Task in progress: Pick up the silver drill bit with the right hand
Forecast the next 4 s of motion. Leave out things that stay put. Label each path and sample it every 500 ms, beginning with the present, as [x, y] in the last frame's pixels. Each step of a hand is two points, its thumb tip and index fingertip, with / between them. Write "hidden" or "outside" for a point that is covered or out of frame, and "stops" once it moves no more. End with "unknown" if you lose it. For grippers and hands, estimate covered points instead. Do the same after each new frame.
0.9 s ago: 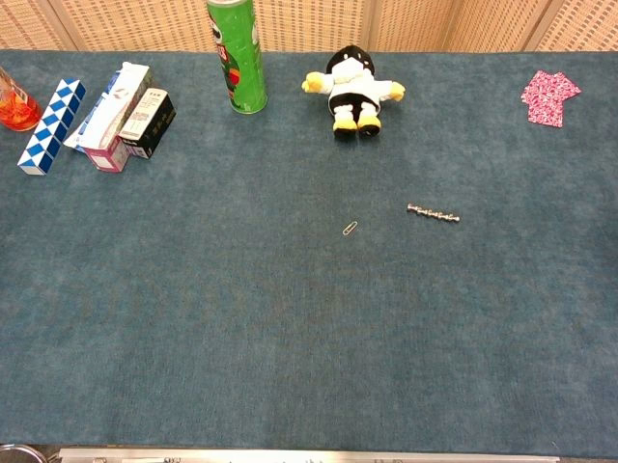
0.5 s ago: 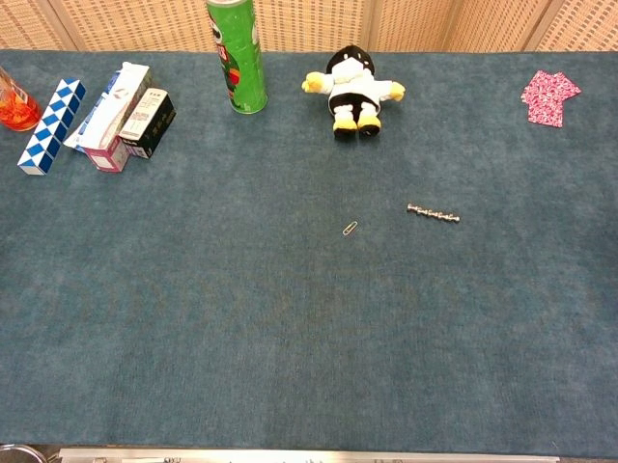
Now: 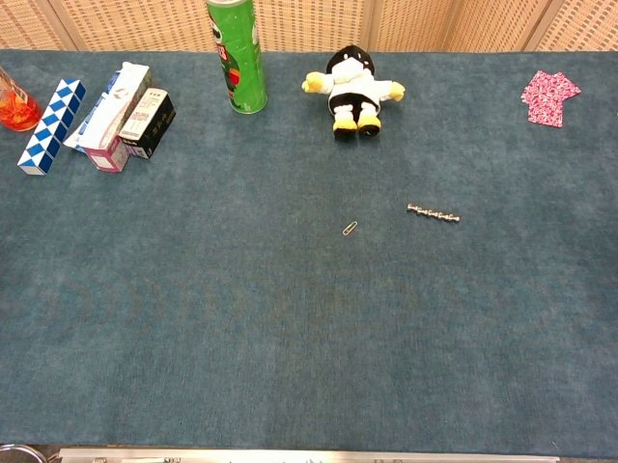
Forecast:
silver drill bit: [433, 213] [433, 213] [433, 213] [433, 213] [433, 211] [433, 209] [435, 211] [430, 205] [401, 195]
white five-fingered robot hand: outside [552, 201]/[530, 149] [480, 202]/[470, 176] [461, 221]/[453, 200] [450, 218]/[444, 202] [445, 216]/[440, 203] [448, 217]/[445, 205] [444, 208]/[443, 199] [416, 199]/[415, 189]

